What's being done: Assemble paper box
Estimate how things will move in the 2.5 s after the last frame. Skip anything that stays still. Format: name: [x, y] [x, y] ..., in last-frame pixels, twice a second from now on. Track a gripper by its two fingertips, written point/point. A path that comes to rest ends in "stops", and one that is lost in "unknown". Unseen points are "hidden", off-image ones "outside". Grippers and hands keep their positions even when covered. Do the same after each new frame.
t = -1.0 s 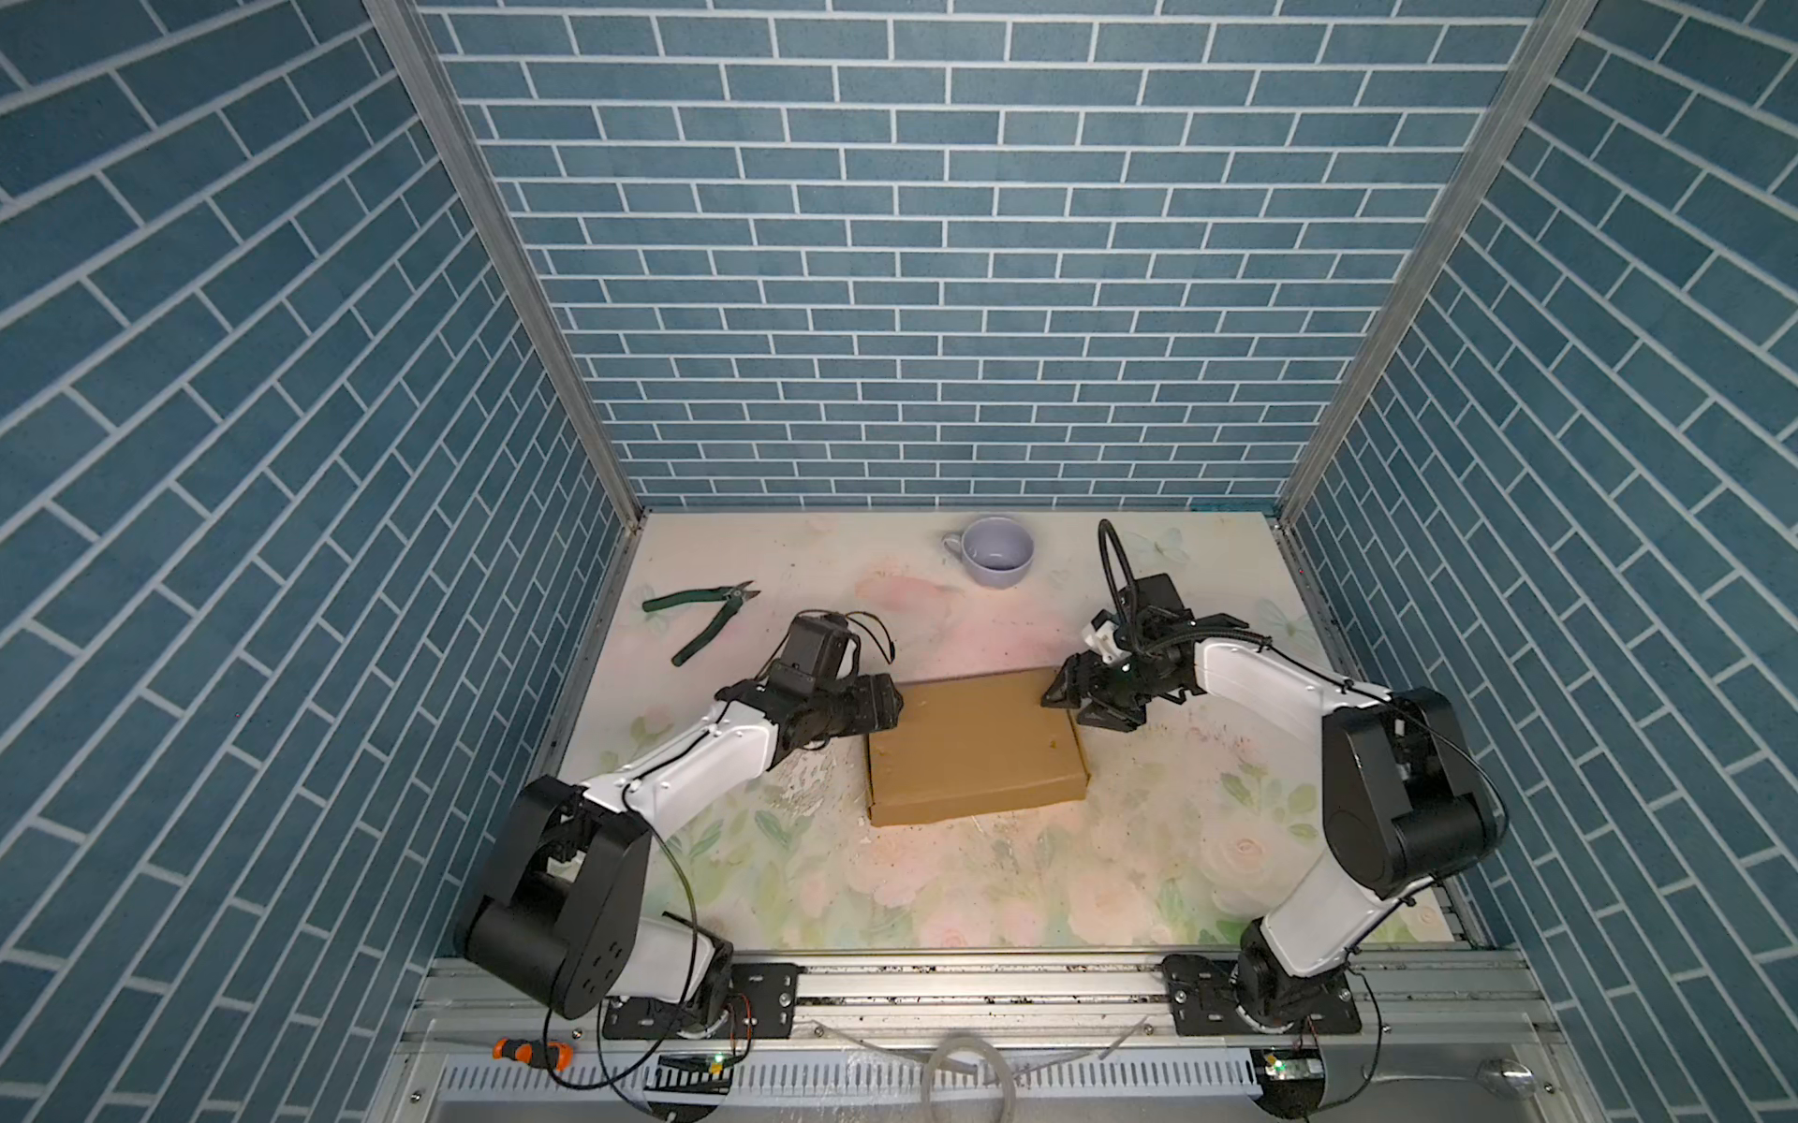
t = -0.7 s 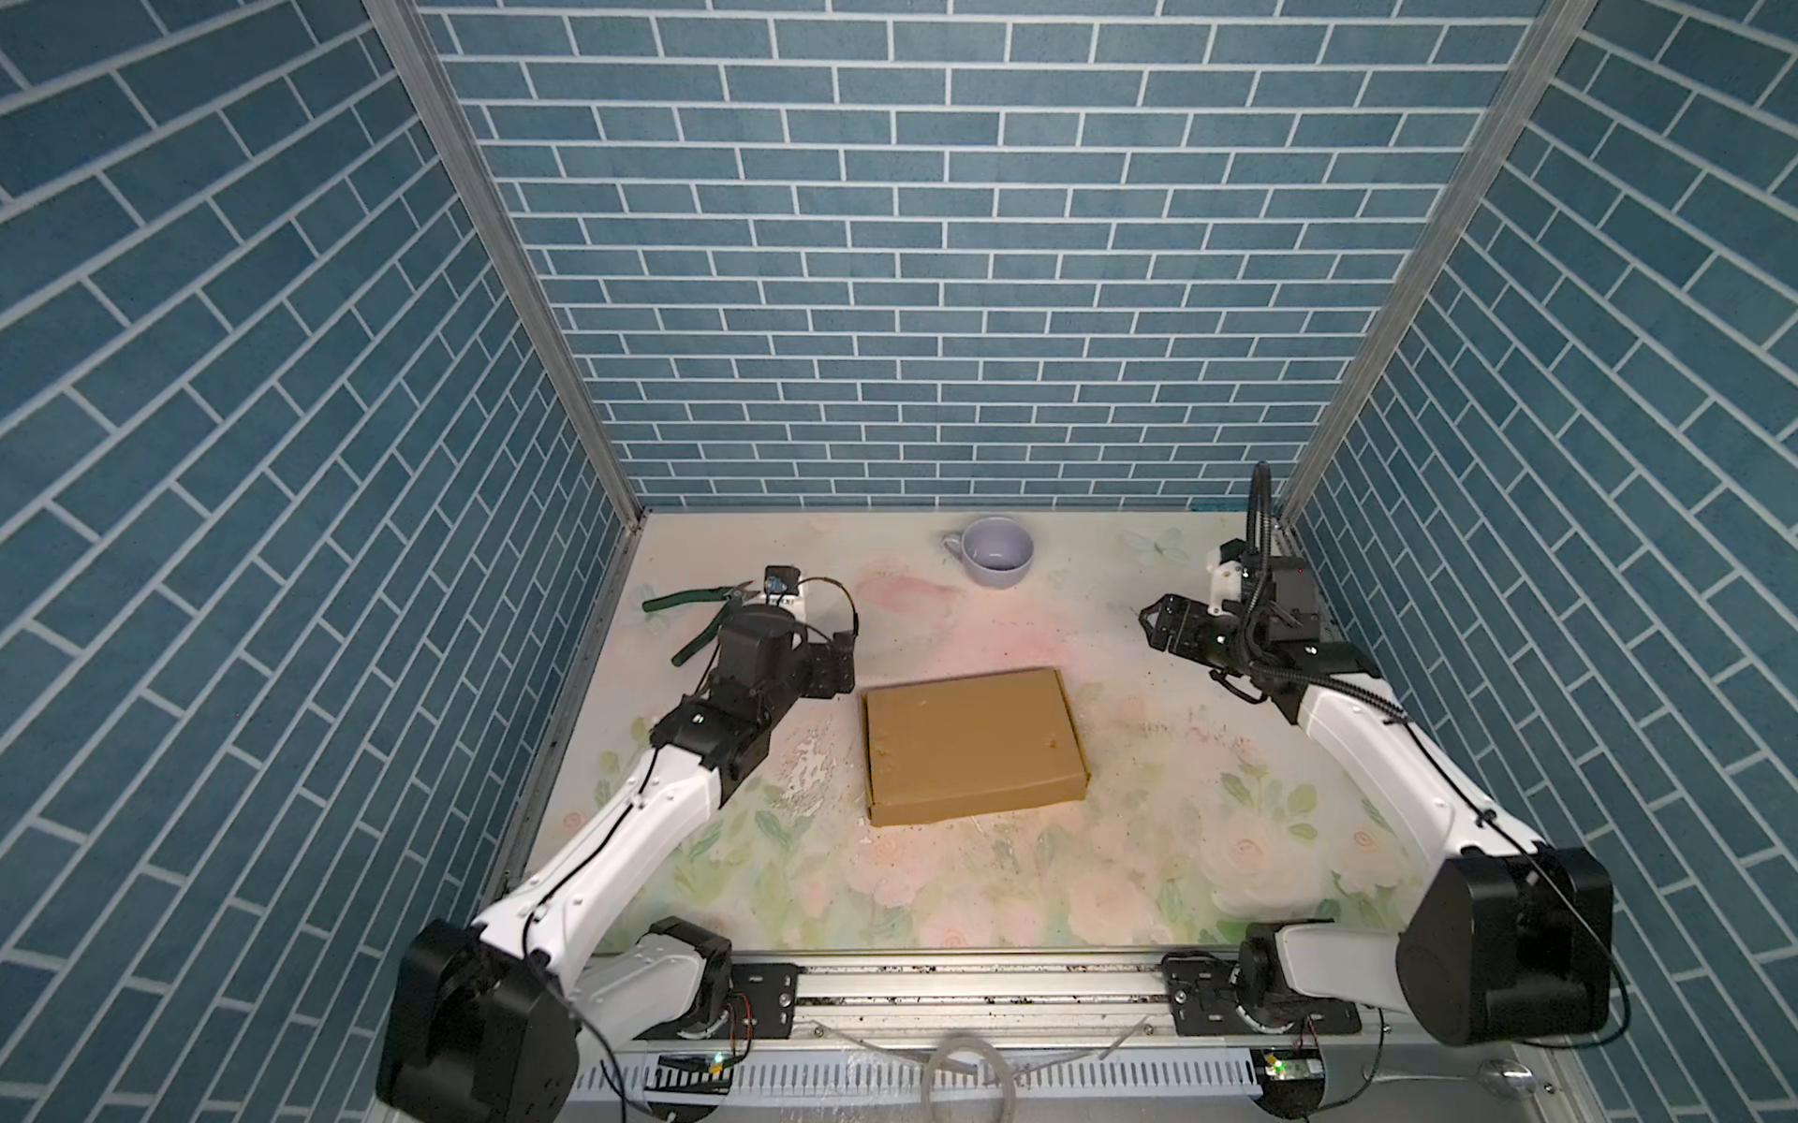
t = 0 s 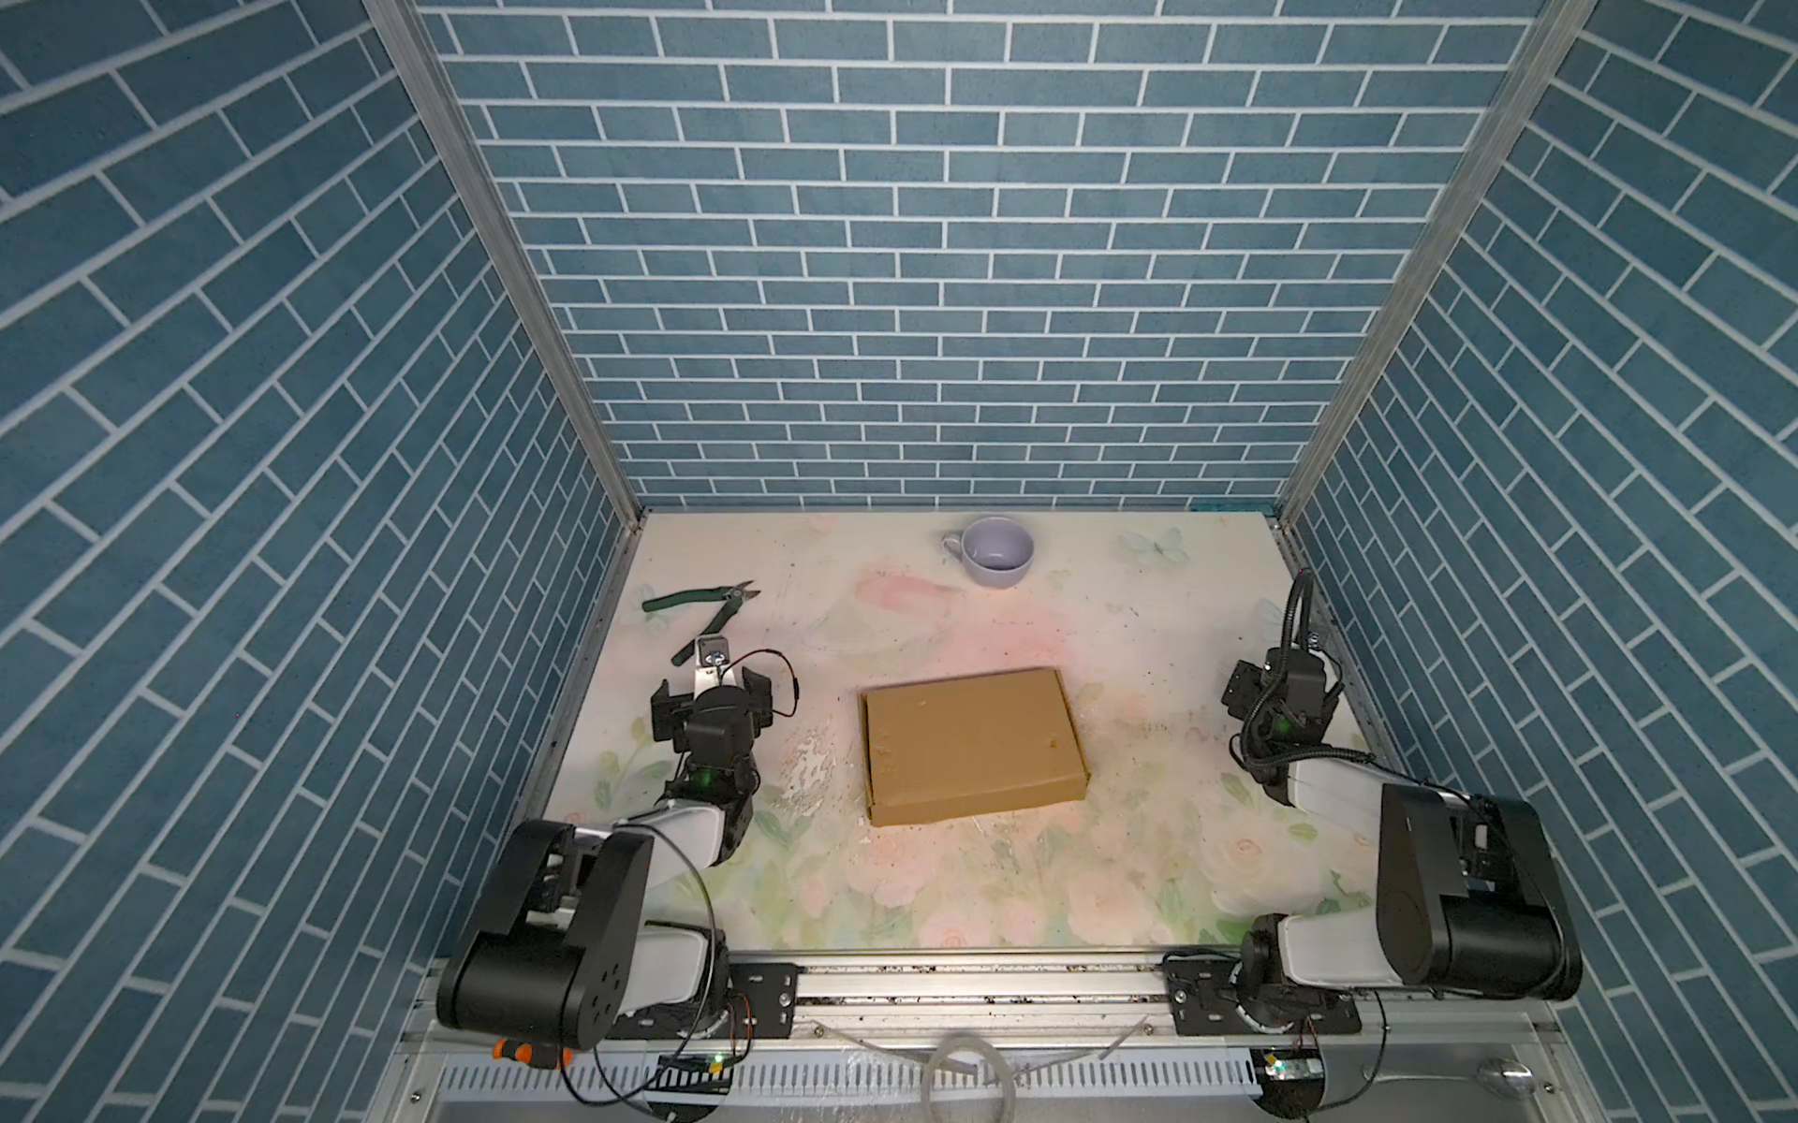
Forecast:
robot's right gripper: [1251, 670]/[1307, 692] [1222, 663]/[1278, 678] stops

